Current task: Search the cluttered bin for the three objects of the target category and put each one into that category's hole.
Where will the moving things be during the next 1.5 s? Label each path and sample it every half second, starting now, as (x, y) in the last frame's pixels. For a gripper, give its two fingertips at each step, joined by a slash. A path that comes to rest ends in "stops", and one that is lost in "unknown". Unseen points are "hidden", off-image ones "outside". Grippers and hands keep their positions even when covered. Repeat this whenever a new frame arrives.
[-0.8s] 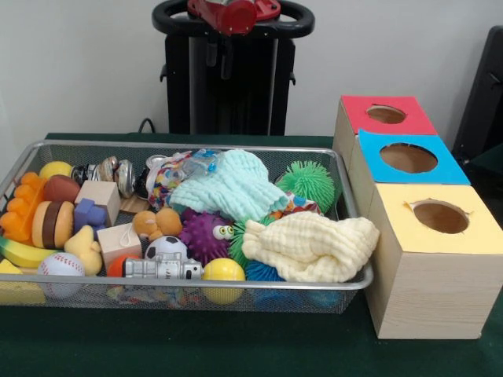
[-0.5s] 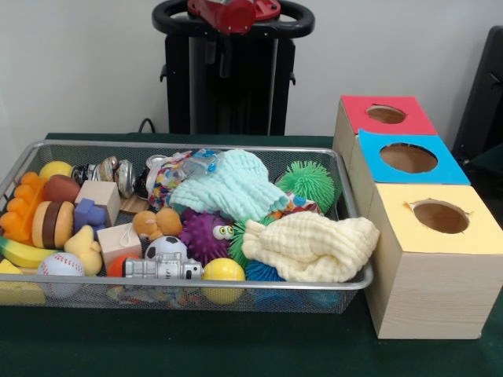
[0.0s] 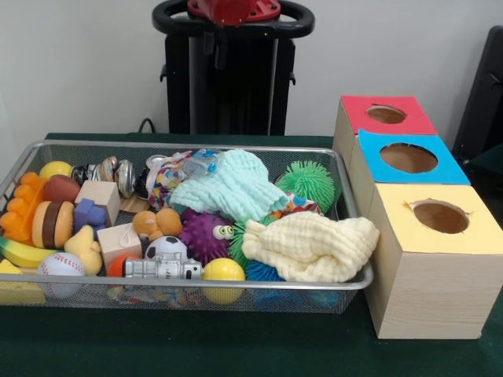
gripper: (214, 53)/(224, 64) (224, 48)/(230, 60) (247, 73)/(251, 84) (241, 100)/(240, 112)

